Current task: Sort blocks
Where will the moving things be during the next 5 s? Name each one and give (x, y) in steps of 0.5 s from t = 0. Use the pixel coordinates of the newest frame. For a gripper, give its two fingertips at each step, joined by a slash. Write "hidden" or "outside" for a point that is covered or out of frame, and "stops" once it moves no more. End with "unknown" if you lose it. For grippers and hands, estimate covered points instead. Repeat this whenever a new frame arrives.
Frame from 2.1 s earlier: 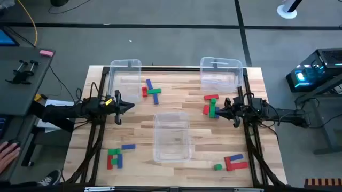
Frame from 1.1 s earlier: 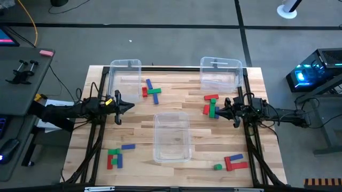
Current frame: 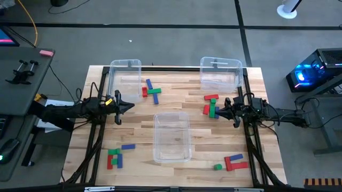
blue block: (128, 147) (128, 147) (128, 147) (128, 147) (128, 147) (128, 147) hidden hidden hidden hidden (129, 76)
robot's left gripper: (135, 105)/(135, 105) (135, 105)/(135, 105) (131, 98)/(131, 98) (107, 73)/(107, 73) (139, 87)/(139, 87) (127, 149)/(127, 149) (129, 145)/(129, 151) (128, 142)/(129, 150) (128, 142)/(128, 149) (133, 125)/(134, 127) (127, 77)/(129, 79)

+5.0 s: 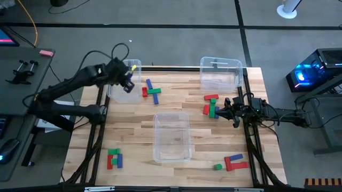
blue block: (129, 76) (133, 89) stops
blue block: (236, 157) (236, 157) (236, 157) (236, 157) (236, 157) hidden hidden hidden hidden (181, 118) (150, 94)
robot's left gripper: (127, 77)/(129, 79) (128, 77)/(134, 81) (137, 66)/(140, 67) (141, 63)/(144, 65) (138, 74)/(140, 79) (126, 74)/(127, 80) (130, 74)/(131, 80) (136, 74)/(137, 79) (136, 74)/(138, 79) (136, 74)/(138, 79) (136, 69)/(137, 75)
robot's right gripper: (215, 113)/(215, 113) (215, 113)/(215, 113) (225, 88)/(225, 88) (220, 106)/(220, 105) (235, 148)/(237, 142) (236, 162)/(238, 155) (235, 160)/(235, 153) (234, 155)/(235, 152) (220, 137)/(221, 134) (181, 119)/(182, 116) (146, 89)/(147, 87)

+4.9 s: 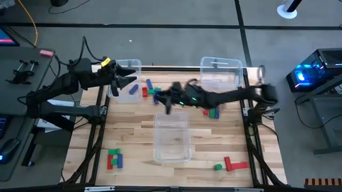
blue block: (156, 97) (130, 81) hidden hidden (120, 99) stops
clear plastic bin: (172, 137) (172, 137) (172, 137) (172, 137) (172, 137) (172, 137) (172, 137) (172, 137) (176, 136) (179, 136) (182, 135)
robot's left gripper: (136, 71)/(137, 77) (135, 67)/(136, 73) (134, 67)/(134, 73) (133, 75)/(132, 81) (132, 117)/(134, 123) (121, 153)/(127, 159) (120, 161)/(120, 161) (119, 159)/(119, 159) (123, 160)/(123, 160) (134, 147)/(134, 147) (133, 144)/(133, 144)
robot's right gripper: (153, 95)/(155, 92) (129, 80)/(131, 78) (123, 82)/(128, 78) (142, 78)/(146, 70) (179, 85)/(182, 75) (188, 78)/(192, 68) (189, 79)/(191, 70) stops

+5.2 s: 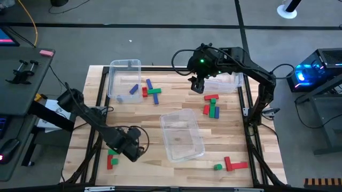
blue block: hidden hidden hidden hidden (120, 76) (123, 79) (127, 85) (127, 85) (127, 85) (127, 85) hidden
blue block: (217, 113) (217, 113) (217, 113) (217, 113) (217, 113) (217, 113) (217, 113) hidden (217, 113) (220, 113) (212, 103)
robot's left gripper: (133, 142)/(134, 143) (128, 139)/(135, 143) (129, 143)/(136, 145) (132, 138)/(133, 139) (126, 84)/(128, 85) (123, 76)/(126, 77) (131, 72)/(137, 74) (149, 78)/(152, 81) (152, 81)/(155, 84) (151, 81)/(155, 85) (152, 89)/(155, 93)
robot's right gripper: (189, 80)/(191, 72) (189, 80)/(191, 72) (189, 81)/(191, 73) (189, 80)/(191, 73) (185, 78)/(188, 71) (189, 91)/(193, 84) (203, 99)/(207, 93) (219, 113)/(226, 111) (216, 111)/(222, 111) (217, 112)/(223, 112) (220, 113)/(225, 113)

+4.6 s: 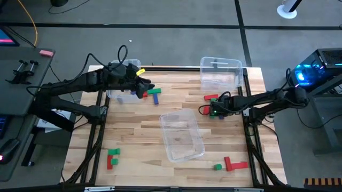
blue block: (221, 113) (209, 101) (197, 88) (185, 76) (178, 93) (175, 100) (176, 101) (175, 98) (175, 97) (175, 98) (169, 95)
robot's left gripper: (151, 82)/(154, 85) (153, 92)/(154, 97) (141, 85)/(141, 91) (161, 77)/(165, 84) (169, 88)/(169, 97) (173, 90)/(173, 98) (175, 92)/(175, 100) (172, 90)/(172, 99) (178, 92)/(178, 100) (178, 90)/(178, 97) (177, 92)/(177, 95)
robot's right gripper: (217, 112)/(223, 112) (221, 114)/(224, 113) (202, 101)/(204, 99) (183, 76)/(184, 74) (175, 95)/(175, 92) (174, 102)/(174, 98) (174, 101)/(174, 97) (174, 99)/(174, 95) (174, 99)/(174, 95) (174, 99)/(174, 95) (174, 97)/(174, 91)

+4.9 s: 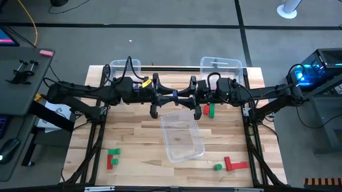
blue block: (175, 98) (143, 86) (128, 85) (127, 89) (129, 90) (129, 90) (129, 90) hidden hidden hidden hidden
robot's left gripper: (178, 92)/(178, 96) (156, 75)/(157, 77) (125, 79)/(127, 80) (129, 68)/(136, 71) (158, 83)/(165, 87) (158, 95)/(166, 97) (155, 96)/(163, 95) (153, 101)/(160, 99) (153, 99)/(160, 97) (154, 101)/(159, 100) (158, 98)/(160, 98)
robot's right gripper: (174, 98)/(174, 94) (180, 90)/(183, 79) (185, 86)/(189, 77) (185, 87)/(189, 77) (185, 88)/(189, 78) (185, 88)/(189, 79) (185, 91)/(189, 82) stops

